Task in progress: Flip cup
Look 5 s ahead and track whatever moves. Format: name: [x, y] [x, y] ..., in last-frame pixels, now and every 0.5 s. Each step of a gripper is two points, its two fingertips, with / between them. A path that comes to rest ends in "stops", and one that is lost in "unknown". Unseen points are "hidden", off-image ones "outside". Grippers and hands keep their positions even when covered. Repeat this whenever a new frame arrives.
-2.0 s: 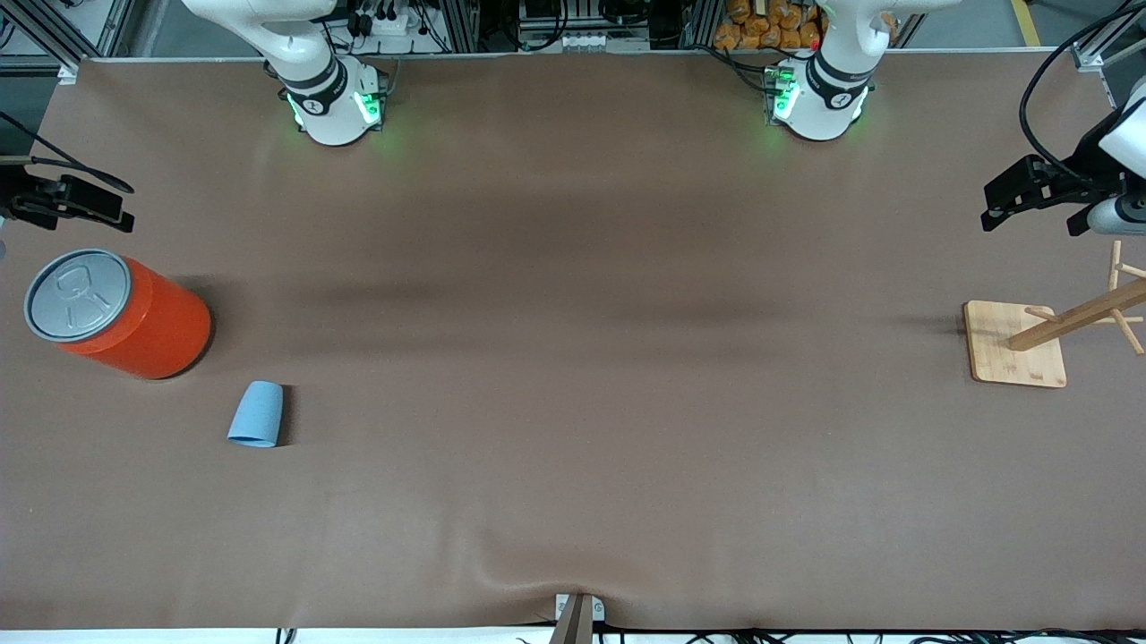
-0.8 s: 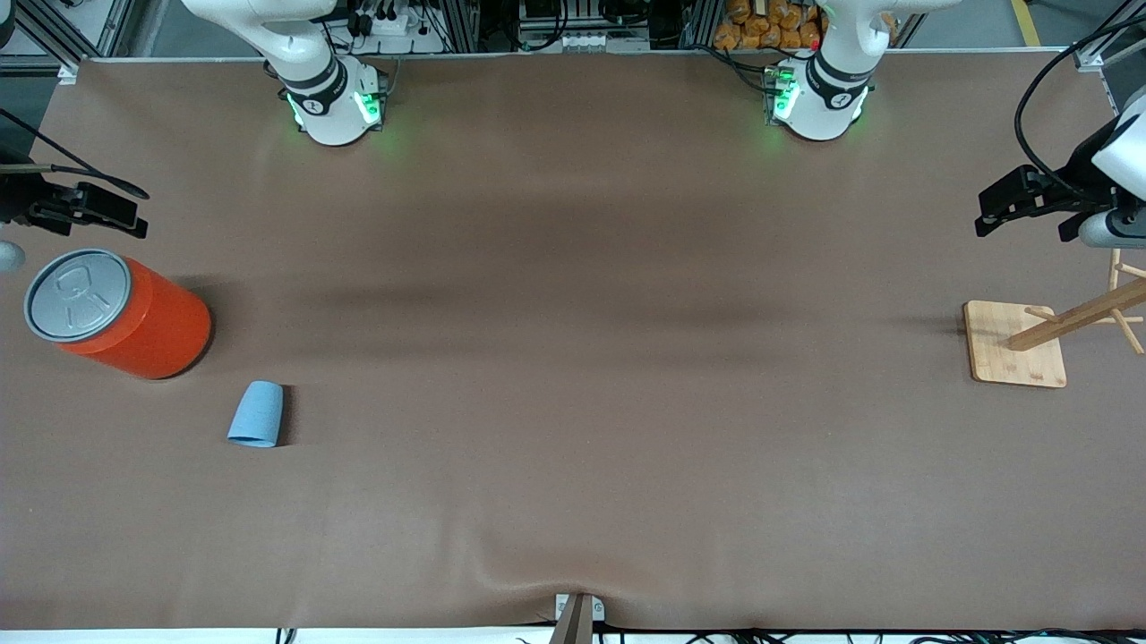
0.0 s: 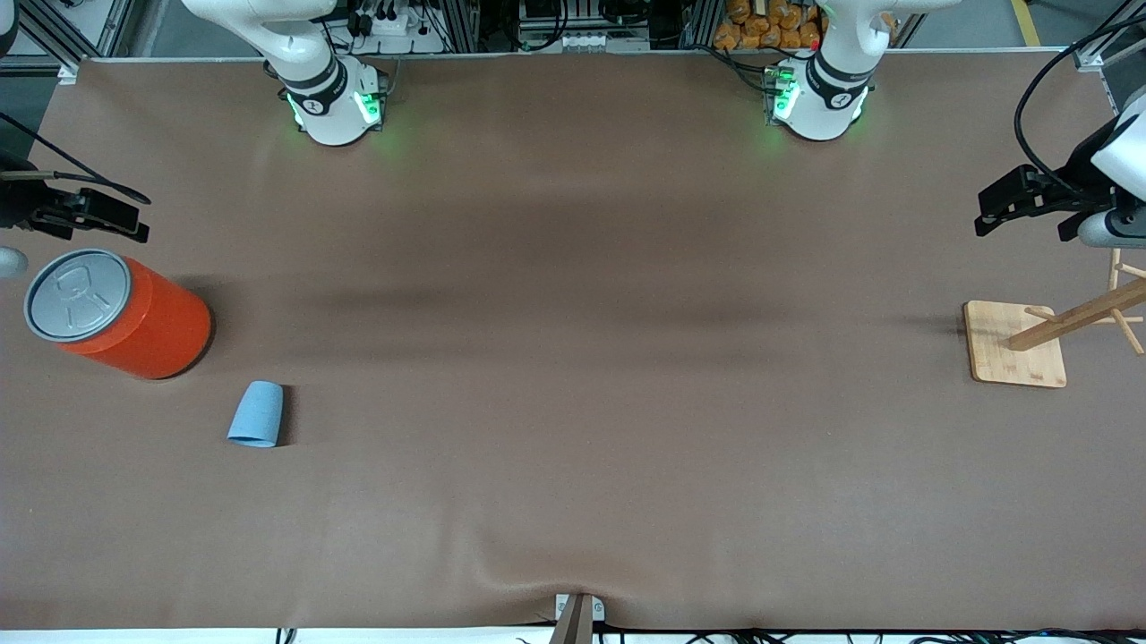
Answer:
light blue cup: [258, 415] [258, 415] [258, 415] [258, 415] [258, 415] [258, 415] [258, 415] [259, 415] [261, 415] [327, 418] [407, 410]
robot's right gripper: [74, 232]/[144, 235] [77, 233]/[146, 236] [77, 234]/[147, 237] [80, 239]/[150, 241] [87, 249]/[155, 251] [122, 296]/[185, 298] [180, 368]/[235, 371] [223, 411]/[273, 412] [236, 414]/[283, 408] [265, 427]/[299, 406] [381, 429]/[395, 389]

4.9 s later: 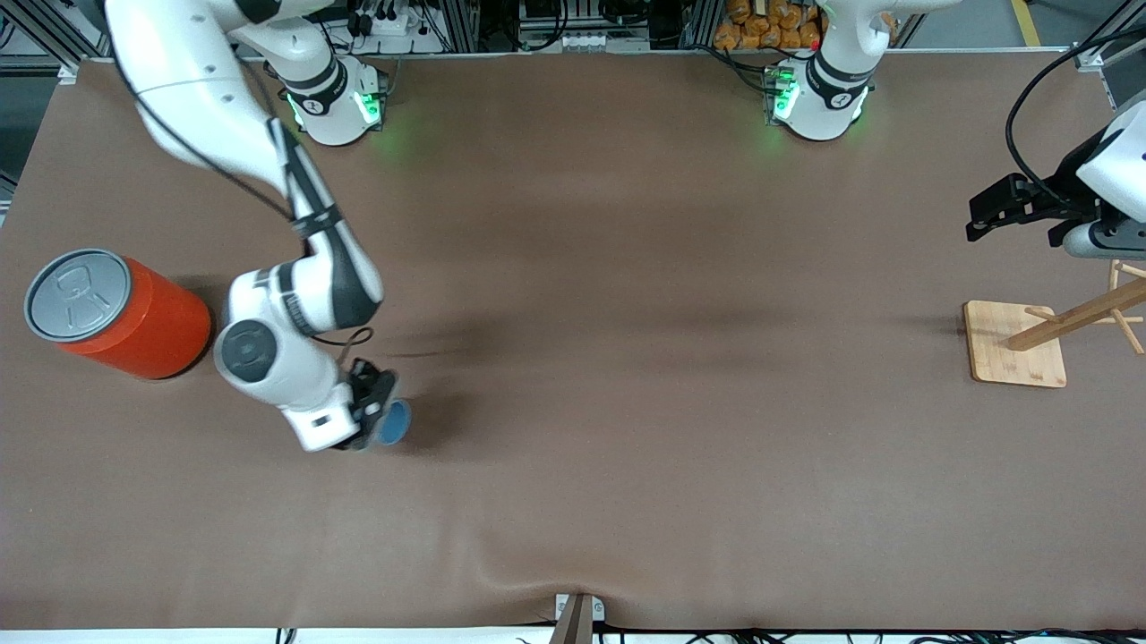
light blue cup: [383, 420] [517, 362] [573, 334] [570, 353] stops
robot's left gripper: [971, 236]/[1047, 240] [970, 236]/[1046, 240] [962, 240]/[1035, 245] [950, 239]/[1021, 245] [948, 239]/[1019, 245] [894, 251]/[950, 261] [810, 293]/[847, 298] [715, 320]/[745, 324] [654, 334]/[675, 336] [615, 343]/[634, 345] [589, 345]/[608, 347]
robot's right gripper: [356, 434]/[375, 396] [516, 373]/[513, 335] [572, 349]/[566, 314] [569, 369]/[566, 334] [577, 378]/[575, 334] [558, 365]/[568, 316] [354, 425]/[399, 376] [216, 392]/[281, 360] [170, 371]/[242, 364] [94, 341]/[164, 345] [74, 318]/[142, 325]

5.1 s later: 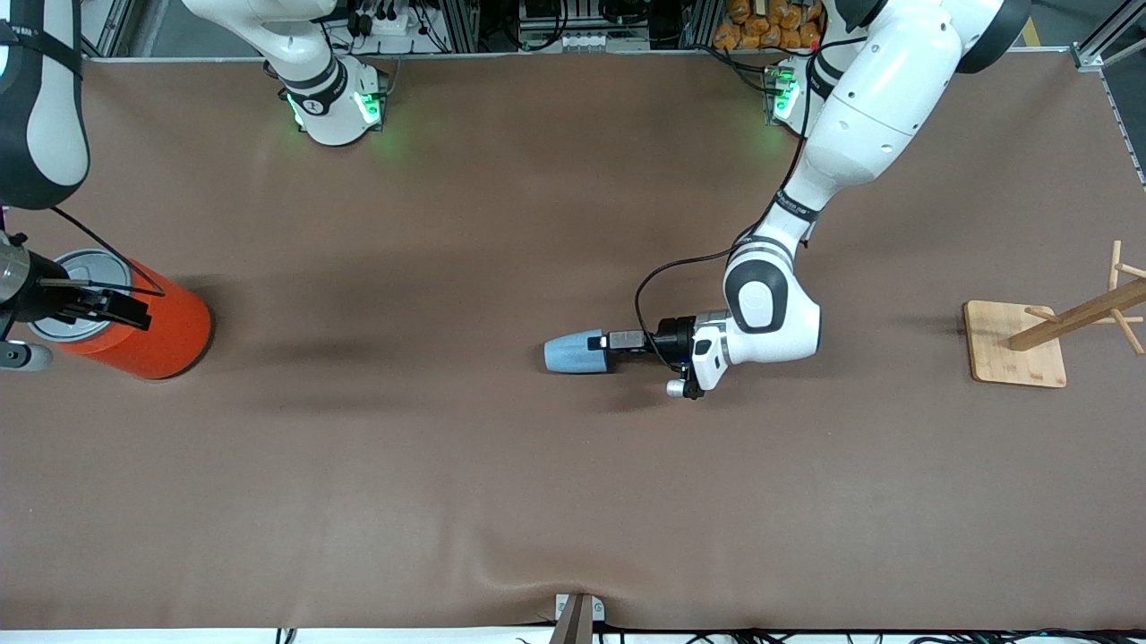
light blue cup: [577, 352] [577, 352] [577, 352] [579, 357] [587, 356] [637, 355] [753, 358] [816, 350] [835, 339] stops
robot's left gripper: [588, 345]/[607, 348] [583, 344]/[600, 347] [582, 349]/[589, 350] [582, 354]/[583, 354] [585, 365]/[586, 365] [621, 356]/[623, 356] [757, 358]/[759, 359] [822, 341]/[825, 342] [823, 334]/[827, 334] [820, 337]/[827, 337] [813, 346]/[843, 347]
robot's right gripper: [76, 317]/[143, 323] [63, 274]/[128, 281] [22, 239]/[90, 246] [33, 219]/[106, 224] [41, 217]/[111, 221] [49, 226]/[116, 228] [32, 226]/[99, 231] [25, 227]/[93, 232] [32, 230]/[102, 234] [48, 228]/[121, 230] [24, 228]/[96, 227]

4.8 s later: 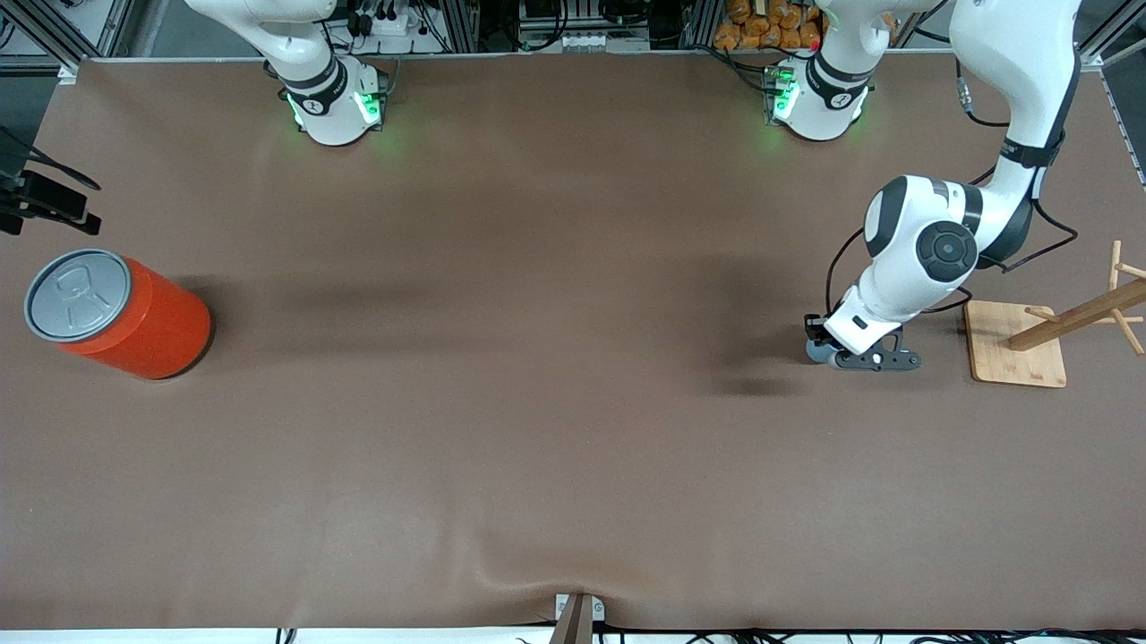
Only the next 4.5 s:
robot's left gripper: [817, 342]/[832, 342] [809, 339]/[858, 340] [840, 338]/[901, 338] [864, 349]/[928, 348] [882, 340]/[949, 338] [962, 244]/[1040, 241] [991, 231]/[1066, 231] [996, 226]/[1073, 230] stops

